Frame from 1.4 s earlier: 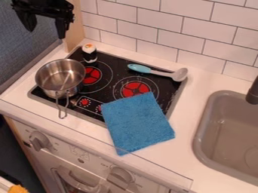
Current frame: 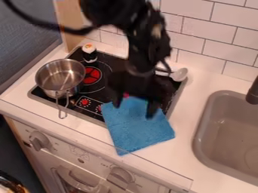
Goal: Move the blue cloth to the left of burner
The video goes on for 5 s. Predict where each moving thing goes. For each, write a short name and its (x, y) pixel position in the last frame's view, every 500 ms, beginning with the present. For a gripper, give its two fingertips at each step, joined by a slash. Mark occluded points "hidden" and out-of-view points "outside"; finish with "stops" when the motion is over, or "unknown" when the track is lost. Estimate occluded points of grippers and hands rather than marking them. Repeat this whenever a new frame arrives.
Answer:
blue cloth: (137, 122) (137, 122) (137, 122) (133, 114) (122, 100) (109, 86) (100, 75) stops
steel pan: (61, 80) (61, 80) (61, 80) (61, 80) (61, 80) (57, 79) (51, 78) stops
black robot gripper: (117, 108)/(149, 119) (118, 120)/(150, 127) (119, 123)/(149, 128) (116, 114)/(145, 119) (106, 101)/(133, 106) (94, 87)/(119, 91) (85, 76)/(109, 79) (84, 72)/(108, 75) (80, 59)/(105, 63) (76, 48)/(103, 53) (76, 45)/(103, 50)

